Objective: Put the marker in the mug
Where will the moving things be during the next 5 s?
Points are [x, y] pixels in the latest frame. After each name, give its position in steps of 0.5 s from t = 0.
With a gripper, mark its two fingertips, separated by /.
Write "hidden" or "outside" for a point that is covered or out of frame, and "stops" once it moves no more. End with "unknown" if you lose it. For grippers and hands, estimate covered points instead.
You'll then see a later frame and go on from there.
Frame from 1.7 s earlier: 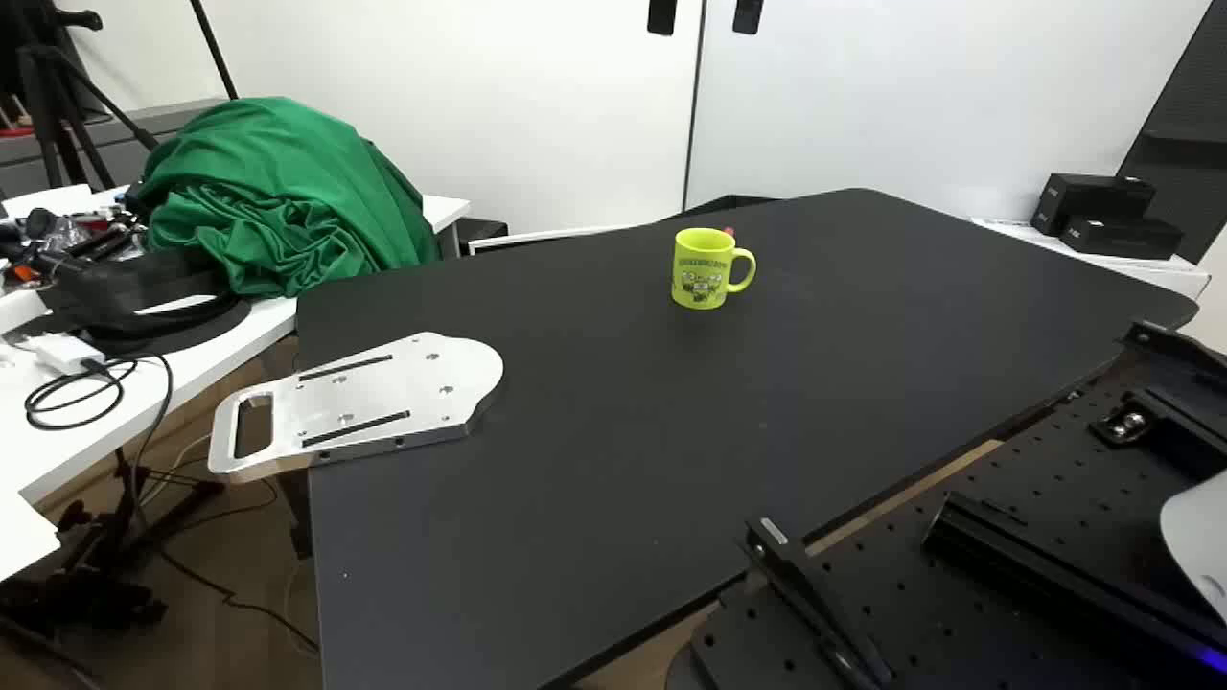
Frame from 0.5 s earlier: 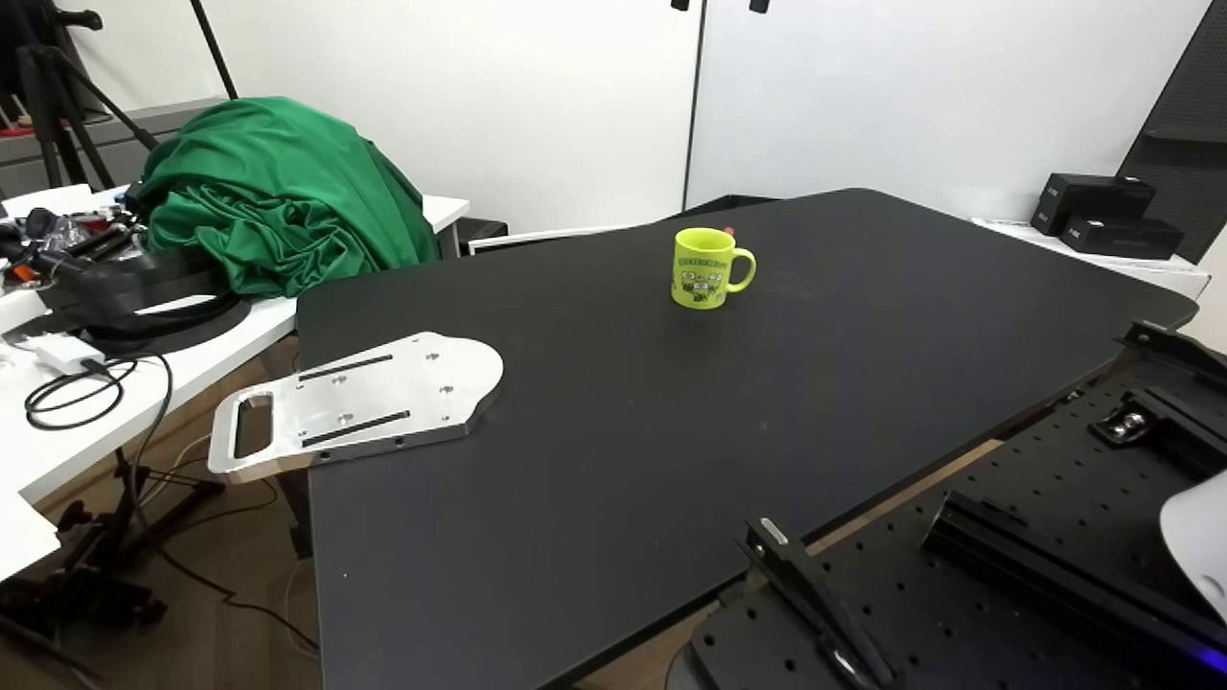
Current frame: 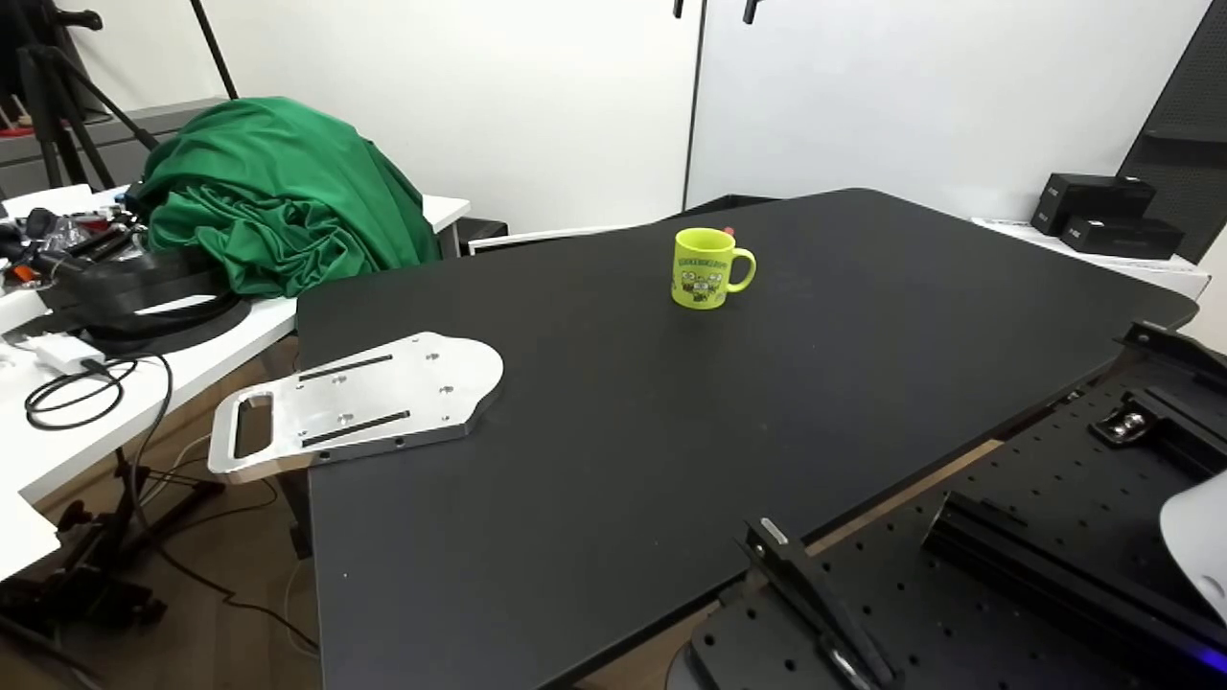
gray marker with red ends: [729, 243] [729, 243] [729, 243] [729, 243] [729, 243] [729, 243] [729, 243] [729, 243] [729, 242] [731, 229] [733, 217]
gripper: [743, 20]/[679, 15] [728, 59]/[674, 49] [749, 148]/[700, 144] [746, 160]/[698, 156] [762, 200]/[714, 198] [780, 240]/[732, 238] [776, 244]/[729, 243] [773, 256]/[726, 255] [756, 259]/[733, 258] [749, 255]/[736, 254] [735, 230]/[722, 230]

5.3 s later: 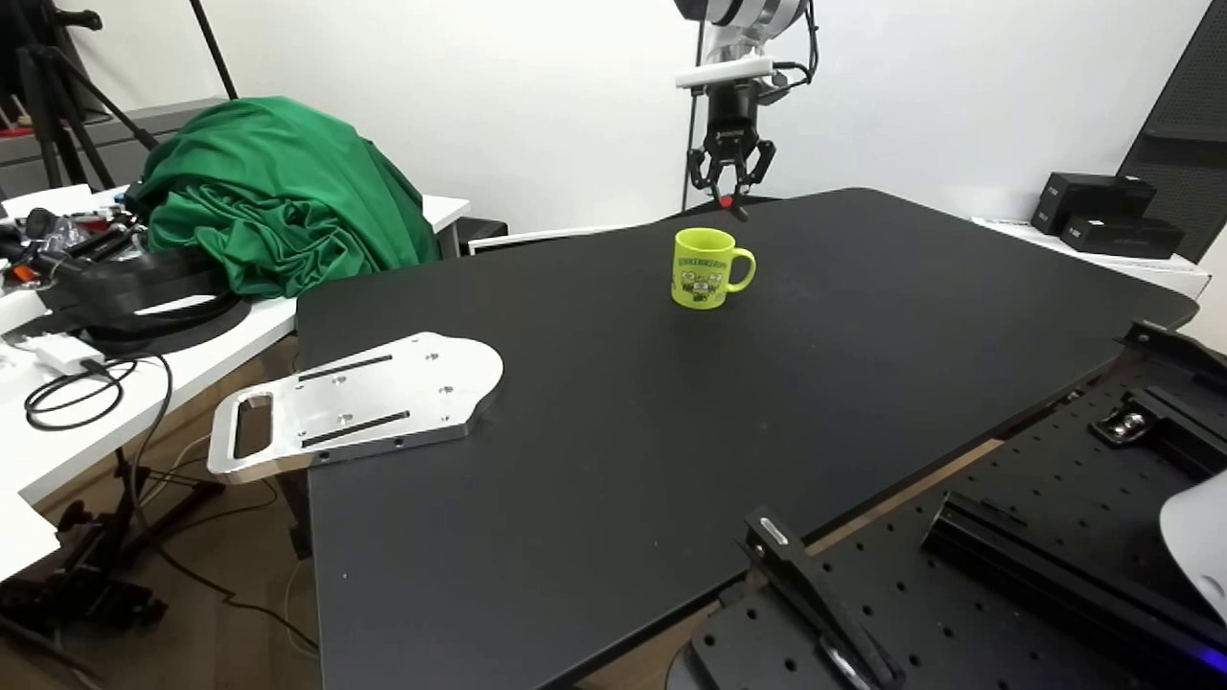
gray marker with red ends: [734, 209] [717, 194] [694, 199] [686, 187] [684, 182] [684, 183] [683, 184] [679, 185] [675, 188] [682, 199] [684, 215]
gripper: [735, 211]/[720, 212] [715, 187]/[699, 188] [690, 189]/[675, 189] [677, 169]/[662, 170] [680, 181]/[665, 182] [685, 201]/[671, 203] [677, 183]/[662, 184] [667, 173]/[653, 175] [661, 174]/[647, 177] [670, 183]/[656, 186] [672, 201]/[659, 204]

